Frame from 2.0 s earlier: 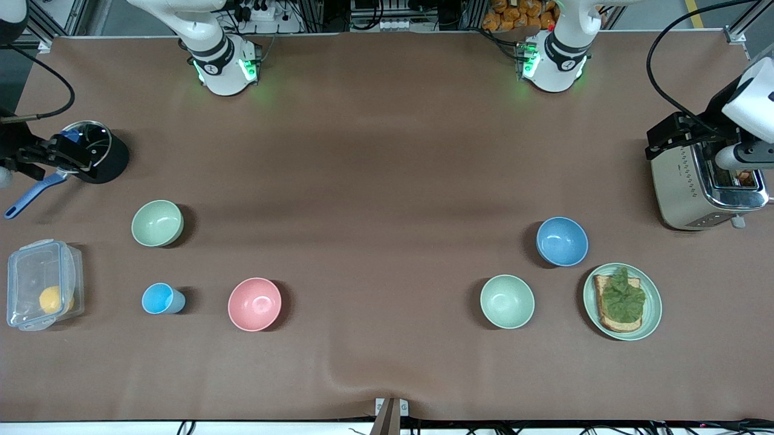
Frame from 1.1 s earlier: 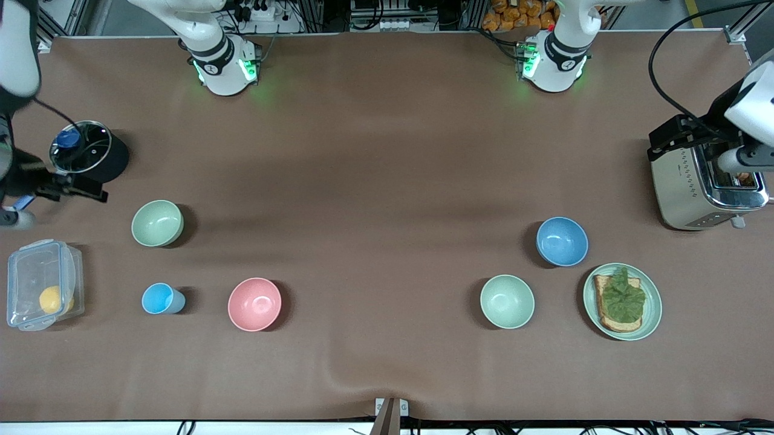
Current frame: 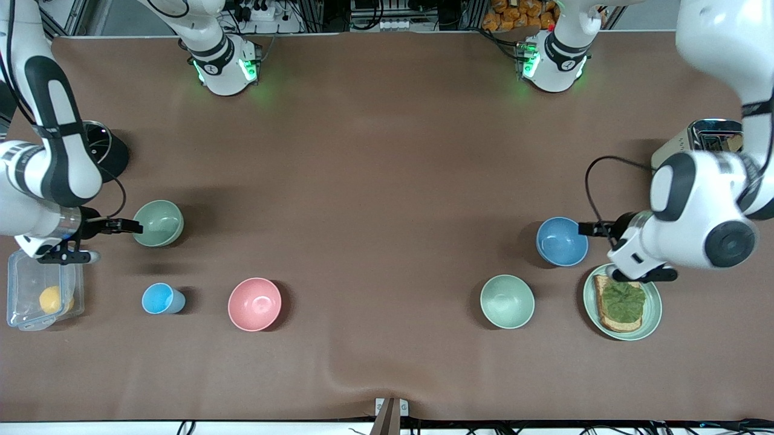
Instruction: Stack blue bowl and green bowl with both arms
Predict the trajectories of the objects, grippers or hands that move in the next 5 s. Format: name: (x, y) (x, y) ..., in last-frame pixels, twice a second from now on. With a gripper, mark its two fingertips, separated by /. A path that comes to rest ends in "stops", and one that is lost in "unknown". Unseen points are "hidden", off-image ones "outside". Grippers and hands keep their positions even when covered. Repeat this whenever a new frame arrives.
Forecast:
green bowl: (157, 224) (157, 224) (162, 229) (165, 225) (179, 222) (232, 213) (294, 203) (334, 194) (366, 181) (379, 178) (377, 181)
blue bowl: (562, 242) (562, 242) (562, 242) (561, 242) (559, 246) (561, 247) (553, 240) (534, 240) (510, 238) (486, 232) (456, 218)
robot's left gripper: (582, 228)/(619, 227) (571, 242)/(604, 240) (565, 245)/(597, 243) (566, 246)/(587, 245) (576, 247)/(579, 247) (582, 250)/(585, 250) (571, 236)/(573, 236) (553, 241)/(555, 241) (531, 237)/(533, 237) (503, 227)/(505, 226) (476, 215)/(477, 214)
robot's right gripper: (111, 230)/(140, 230) (129, 231)/(149, 230) (142, 231)/(143, 231) (146, 224)/(147, 224) (160, 220)/(161, 220) (205, 208)/(206, 209) (278, 191)/(279, 191) (322, 180)/(322, 181) (352, 168)/(353, 169) (361, 170)/(362, 170) (351, 168)/(366, 181)

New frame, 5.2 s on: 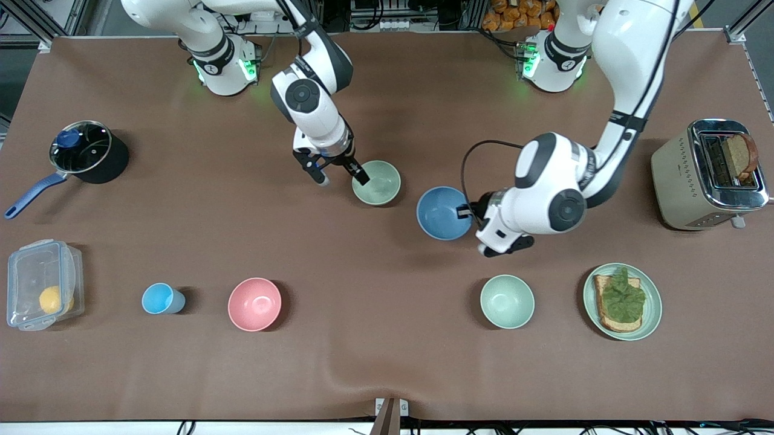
blue bowl: (445, 213) (425, 210) (403, 198) (389, 189) (381, 183) (377, 182) (375, 183) (381, 184) stops
robot's left gripper: (463, 209)/(465, 208) (443, 205)/(445, 205) (419, 194)/(421, 194) (404, 184)/(406, 183) (400, 180)/(401, 179) (395, 177)/(397, 176) (392, 177)/(394, 177) (384, 184)/(402, 181) (380, 184)/(411, 179) (412, 215)/(444, 207) (474, 251)/(509, 241)
robot's right gripper: (346, 163)/(364, 182) (322, 176)/(333, 203) (335, 178)/(345, 204) (336, 181)/(345, 207) (336, 181)/(345, 207) (341, 180)/(349, 206) (341, 180)/(349, 206) (342, 180)/(349, 207) (335, 185)/(344, 211) (313, 187)/(325, 213) (262, 185)/(281, 211)

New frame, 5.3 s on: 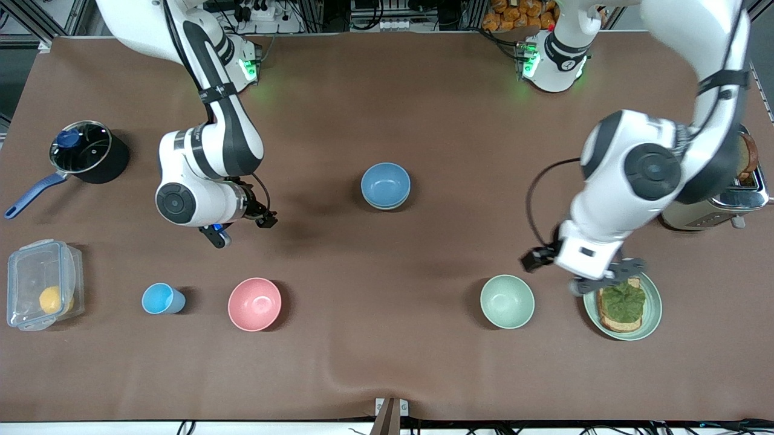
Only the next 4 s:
robot's left gripper: (526, 268)/(564, 255) (586, 254)/(626, 240) (589, 185)/(633, 178) (618, 175)/(664, 168) (631, 155)/(680, 149) (643, 142)/(694, 141) (649, 140)/(702, 141) stops
robot's right gripper: (251, 188)/(273, 213) (212, 191)/(240, 214) (151, 203)/(182, 222) (95, 207)/(131, 221) (58, 181)/(98, 193) (49, 175)/(90, 186) (37, 161)/(80, 172) (39, 154)/(82, 164) (44, 158)/(87, 168)

